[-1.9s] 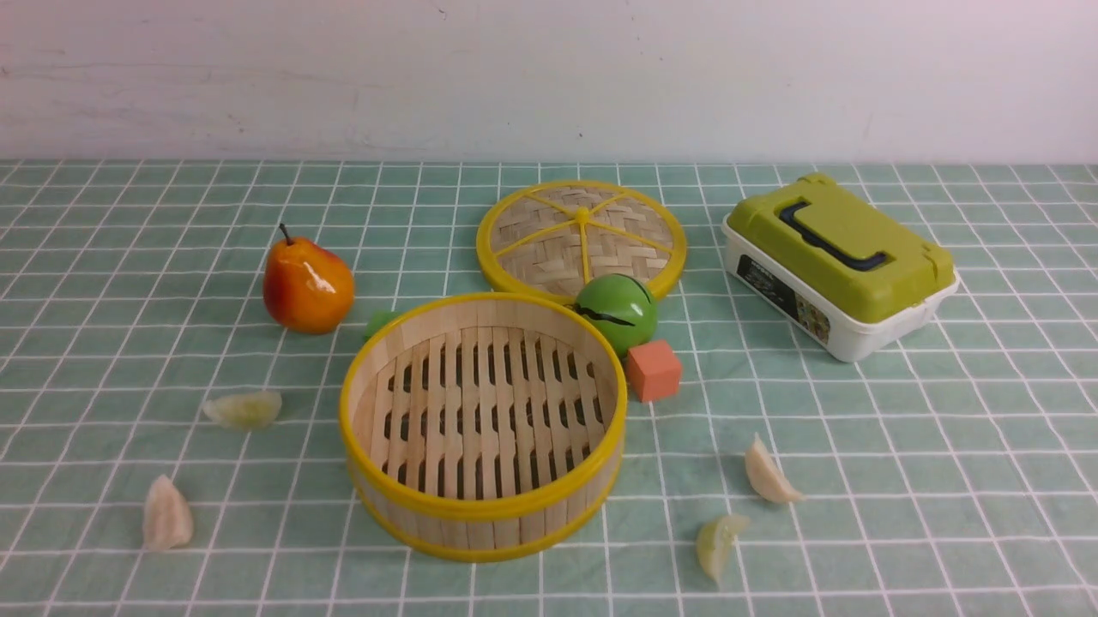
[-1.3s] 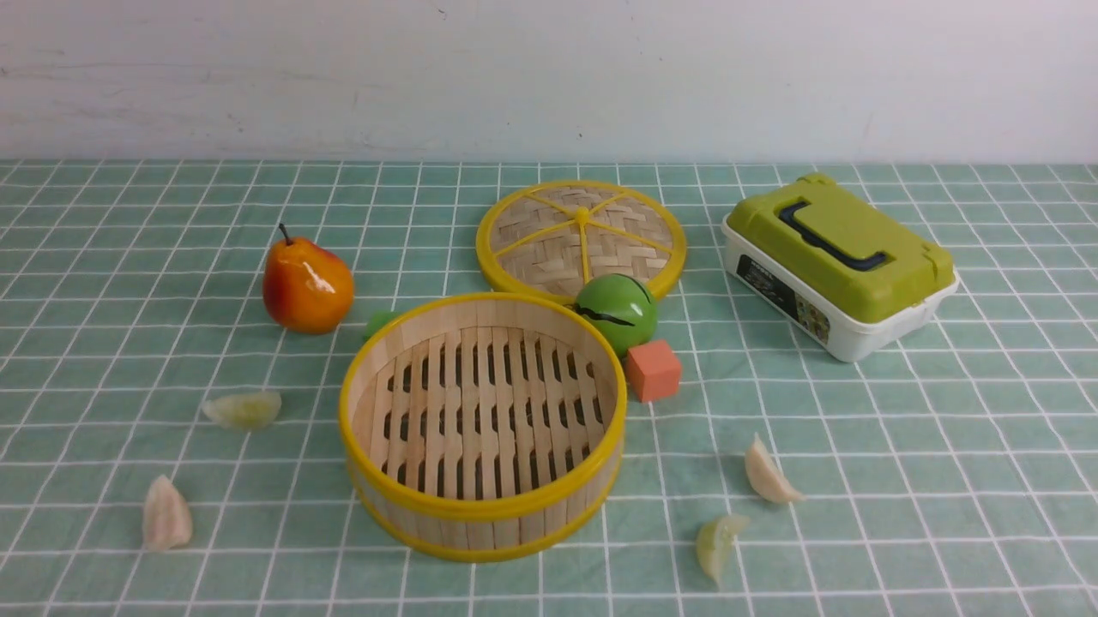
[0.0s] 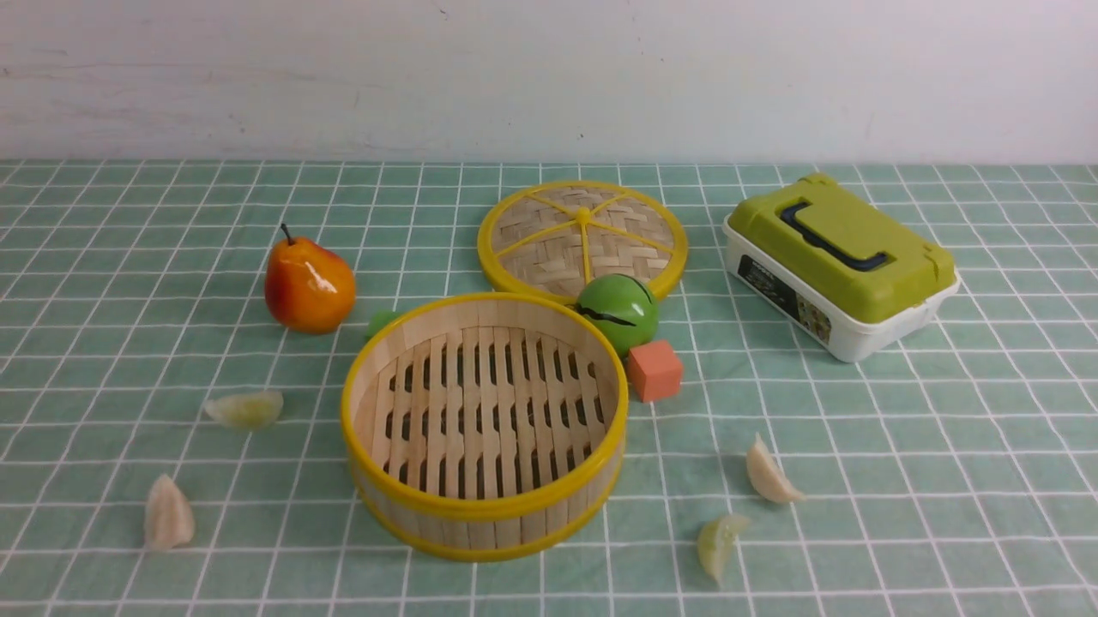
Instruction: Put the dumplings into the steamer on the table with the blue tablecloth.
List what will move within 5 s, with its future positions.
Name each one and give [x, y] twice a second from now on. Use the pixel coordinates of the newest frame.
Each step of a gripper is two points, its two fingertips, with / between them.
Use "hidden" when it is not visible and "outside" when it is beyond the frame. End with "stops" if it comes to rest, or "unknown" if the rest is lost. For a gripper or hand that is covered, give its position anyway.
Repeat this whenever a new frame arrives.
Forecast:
white dumpling: [166, 516] [166, 516] [166, 516] [225, 438] [283, 360] [436, 386] stops
pale green dumpling: [244, 410] [244, 410] [244, 410] [244, 410] [244, 410] [244, 410] [244, 410] [244, 410] [244, 410] [226, 412] [232, 386]
robot's left gripper: outside [12, 400]/[12, 400] [94, 498]/[135, 485] [140, 535]/[189, 519] [272, 359]/[315, 349] [427, 393]/[463, 384] [394, 313]/[446, 305] [188, 380]/[230, 358] [195, 388]/[247, 342] [214, 424]/[261, 386] [193, 415]/[221, 405]
robot's right gripper: outside outside [979, 561]/[980, 561] [957, 555]/[960, 554] [956, 551]/[960, 551] [954, 554]/[960, 554] [953, 554]/[961, 553] [952, 553]/[961, 552] [945, 552]/[956, 551] [941, 557]/[955, 556] [939, 561]/[954, 560]

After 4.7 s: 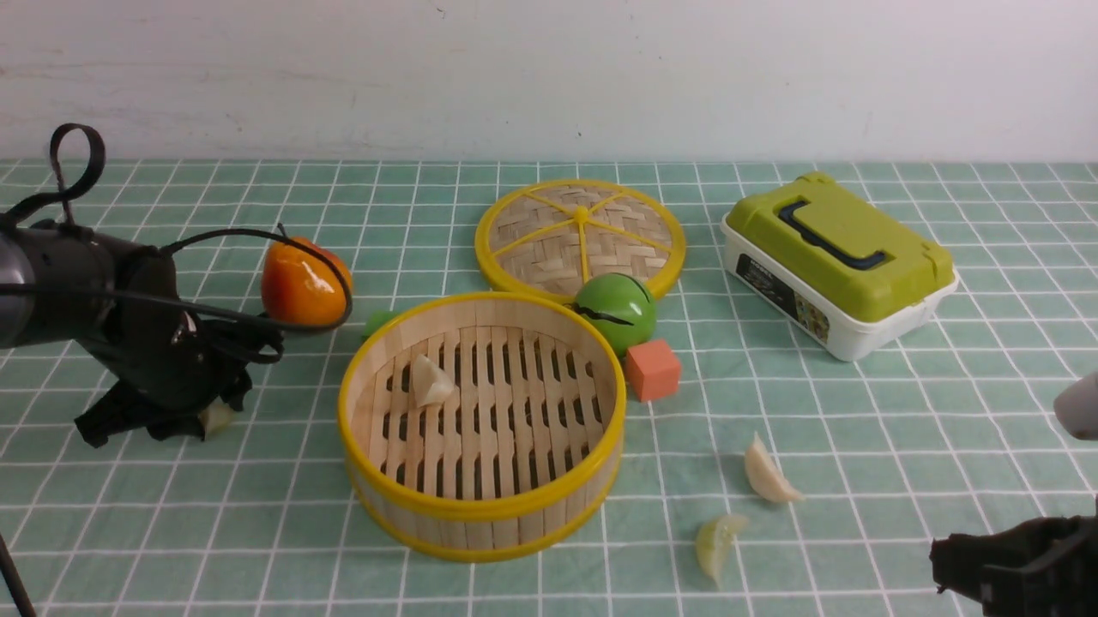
pale green dumpling: [214, 413] [243, 368] [329, 347] [499, 363] [526, 367] [519, 369] [516, 368] hidden hidden [516, 368] [516, 368]
pale green dumpling: [719, 545] [719, 545] [719, 545] [719, 545] [719, 545] hidden [721, 518] hidden hidden [466, 455] [465, 454]
white dumpling: [769, 475] [769, 475] [769, 475] [769, 475] [769, 475] hidden hidden hidden [769, 475] [769, 475] [761, 454]
robot's left gripper: [203, 417]/[237, 398] [212, 379]/[235, 372] [383, 316]/[407, 314] [521, 362]/[543, 362] [462, 261]/[515, 261] [67, 237]/[75, 238] outside outside outside outside outside
robot's right gripper: [940, 560]/[955, 559] [939, 557]/[956, 556] [941, 547]/[959, 545] [941, 546]/[960, 543] [869, 570]/[909, 560] [687, 558]/[749, 546] [687, 541]/[713, 537] [538, 354]/[566, 350] [439, 443]/[470, 436] [618, 296]/[676, 269] [740, 473]/[788, 452]

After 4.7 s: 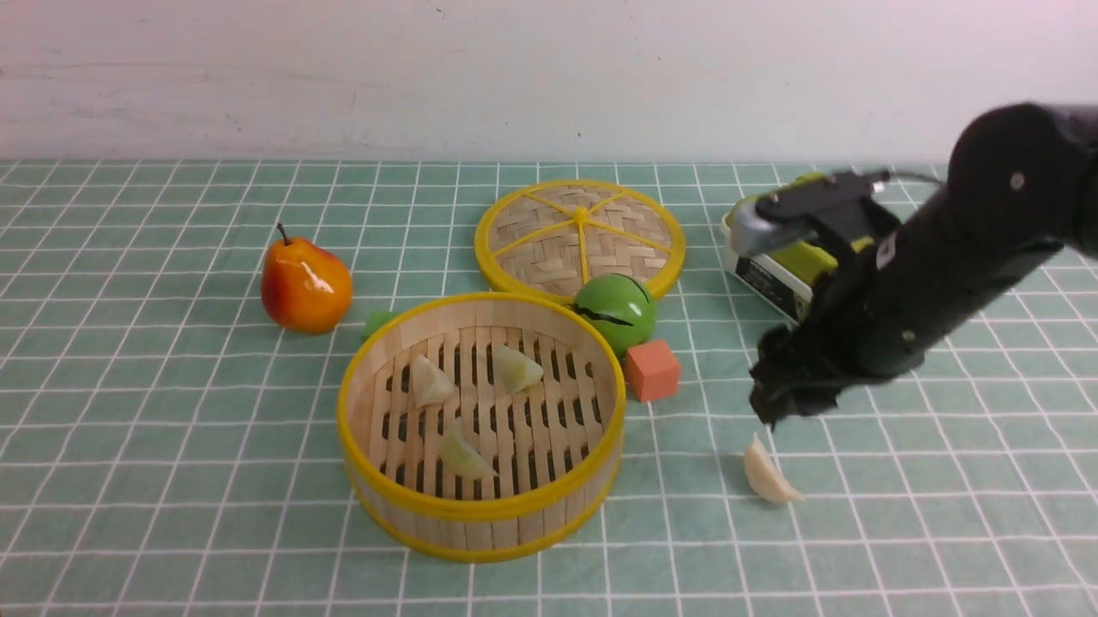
white dumpling: [769, 475] [755, 440] [624, 422] [530, 414] stops
robot's right gripper: [759, 414]/[816, 388] [751, 477]/[777, 466] [567, 365]/[595, 361] [508, 416]/[551, 410] [762, 90]/[776, 84] [1057, 437]/[1057, 437] outside outside outside stops

